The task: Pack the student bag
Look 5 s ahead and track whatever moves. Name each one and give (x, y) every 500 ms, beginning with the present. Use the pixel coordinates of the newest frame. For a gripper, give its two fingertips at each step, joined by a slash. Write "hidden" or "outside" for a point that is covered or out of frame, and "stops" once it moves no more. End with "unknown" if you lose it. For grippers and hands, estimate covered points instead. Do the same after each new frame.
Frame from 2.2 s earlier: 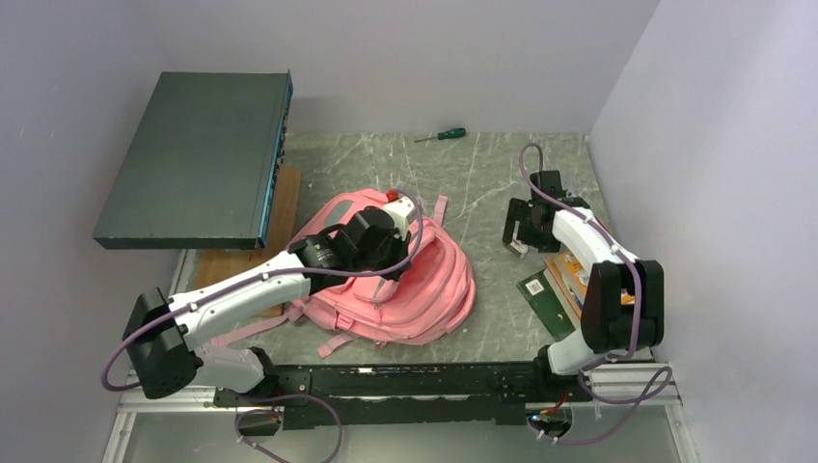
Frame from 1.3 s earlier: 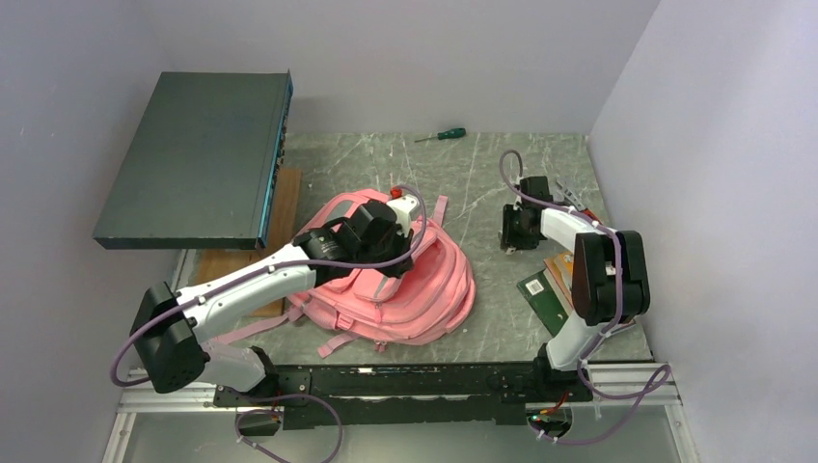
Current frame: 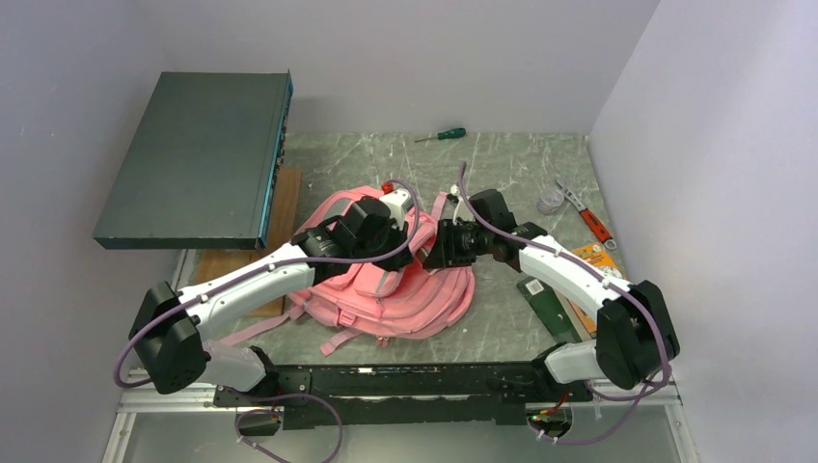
small clear round container: (551, 200) (551, 200) (551, 200) hidden hidden (550, 200) (547, 203) (515, 217) (448, 251) (418, 283) hidden
robot's right gripper: (425, 265)/(434, 264) (417, 252)/(432, 253) (421, 250)/(437, 250) (469, 227)/(488, 232) (533, 203)/(562, 221) (537, 193)/(567, 205) (539, 196)/(558, 203) (523, 200)/(542, 209) (441, 250)/(456, 247) (403, 275)/(417, 264) (399, 278)/(418, 262)

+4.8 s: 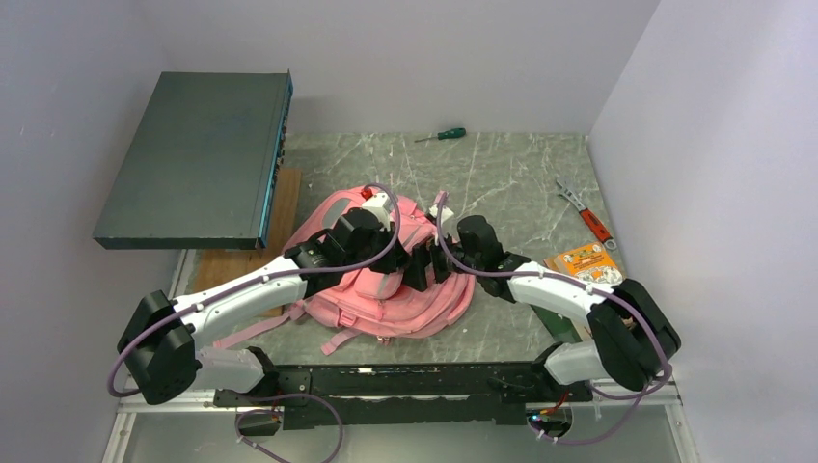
robot's left gripper: (409, 258)/(409, 258) (409, 258)/(409, 258) (408, 259)/(408, 259) (408, 260)/(409, 260) (409, 261)/(409, 261) (421, 261)/(421, 261) (412, 257)/(425, 260) (336, 253)/(369, 253) (323, 267)/(359, 267) (328, 263)/(363, 265) (327, 274)/(360, 272)
robot's right gripper: (397, 279)/(417, 263) (398, 278)/(411, 266) (396, 280)/(409, 270) (402, 282)/(411, 276) (398, 269)/(409, 264) (421, 283)/(440, 277) (392, 307)/(414, 301) (359, 310)/(377, 306) (376, 318)/(401, 313) (398, 299)/(418, 296) (398, 304)/(409, 304)

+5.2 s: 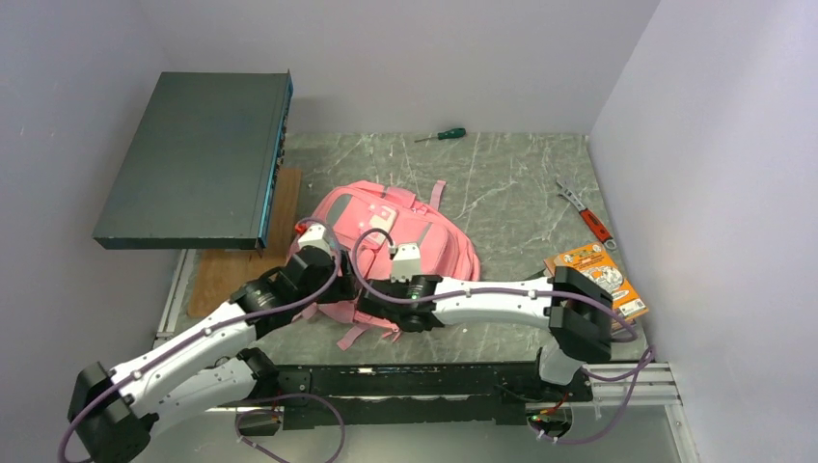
pink backpack: (392, 256) (396, 254) (399, 253) (403, 251) stops
robot's left gripper: (335, 284)/(361, 282) (345, 287)/(358, 286) (347, 283)/(360, 280) (335, 279)/(358, 276) (369, 268)/(396, 272) (388, 264)/(414, 271) (393, 270)/(418, 276) (399, 284)/(422, 289) stops
robot's right gripper: (405, 304)/(405, 304) (421, 307)/(422, 307) (454, 287)/(455, 287) (473, 260)/(489, 259) (469, 258)/(501, 275) (494, 236)/(500, 269) (483, 248)/(486, 271) (477, 243)/(480, 264) (469, 248)/(471, 266) (469, 253)/(469, 253) (470, 233)/(471, 234)

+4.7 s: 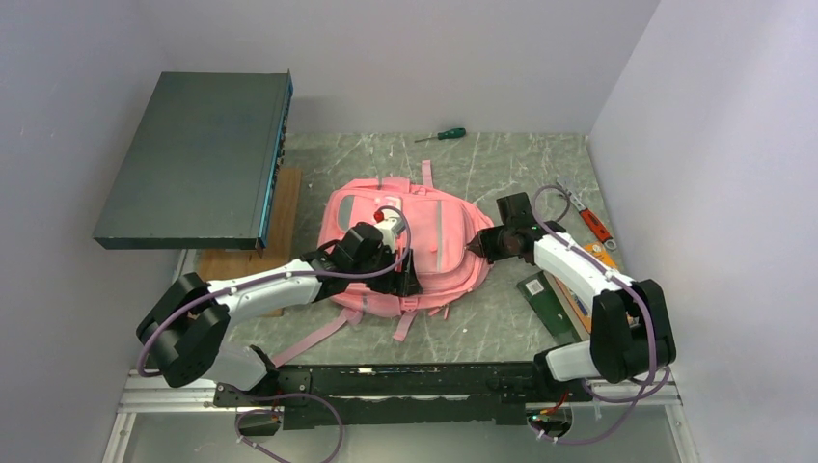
robot's left gripper: (397, 285)/(421, 291) (395, 288)/(417, 293) (393, 282)/(415, 288) (393, 262)/(419, 274) (394, 243)/(415, 245) (400, 242)/(421, 245) (400, 237)/(429, 240) (406, 239)/(433, 244) (402, 239)/(432, 247) (418, 246)/(447, 260) (412, 272)/(440, 286)
robot's right gripper: (472, 246)/(472, 246) (468, 211)/(468, 211) (431, 183)/(431, 183) (443, 193)/(444, 193) (453, 200)/(453, 200) (445, 187)/(446, 187) (446, 189)/(446, 189) (429, 187)/(429, 187) (454, 191)/(477, 192) (452, 290)/(472, 294) (453, 299)/(461, 300)

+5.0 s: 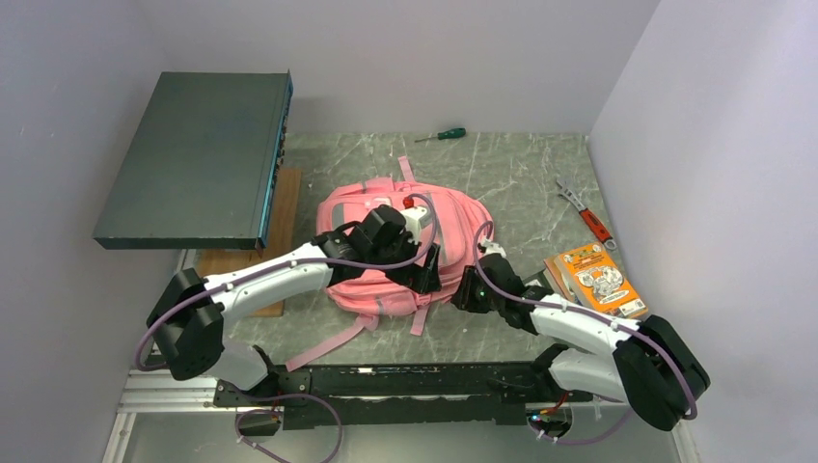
pink backpack: (403, 247) (403, 247) (399, 247) (399, 247) (391, 252) (392, 257) (394, 262) stops
robot's left gripper: (412, 272)/(440, 287) (412, 271)/(440, 286) (420, 268)/(440, 298) (431, 269)/(431, 269) (413, 281)/(414, 281) (398, 285)/(414, 311) (454, 236)/(482, 260) (465, 255)/(481, 267) (449, 271)/(472, 289) (458, 273)/(475, 287) (470, 278)/(487, 292)
robot's right gripper: (453, 299)/(460, 299) (453, 295)/(454, 295) (454, 289)/(454, 289) (466, 277)/(466, 277) (493, 254)/(493, 254) (491, 239)/(491, 239) (483, 237)/(483, 237) (487, 233)/(487, 233) (498, 238)/(526, 257) (496, 256)/(502, 266) (490, 255)/(497, 266)

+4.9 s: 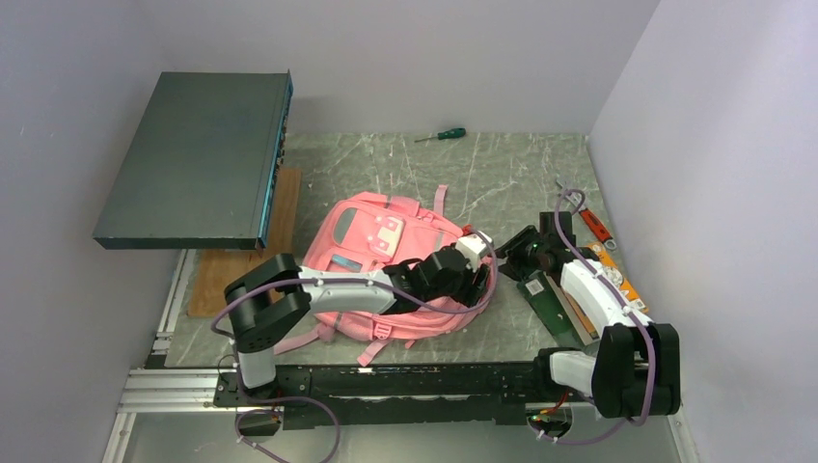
pink backpack: (396, 266) (396, 266) (392, 265) (391, 265) (386, 264) (380, 262) (375, 261) stops
robot's left gripper: (470, 277)/(486, 290) (476, 287)/(476, 287) (470, 287)/(470, 287) (469, 287)/(469, 287) (467, 286)/(467, 286) (449, 273)/(449, 273) (456, 277)/(456, 277) (454, 283)/(462, 289) (454, 286)/(454, 286) (451, 287)/(451, 287) (447, 294)/(453, 301)
robot's right gripper: (491, 254)/(498, 266) (488, 255)/(495, 266) (479, 257)/(484, 264) (472, 257)/(480, 266) (476, 259)/(477, 259) (458, 243)/(458, 244) (462, 244)/(463, 245) (462, 246)/(463, 246) (463, 246)/(463, 246) (457, 252)/(457, 252) (459, 235)/(459, 235)

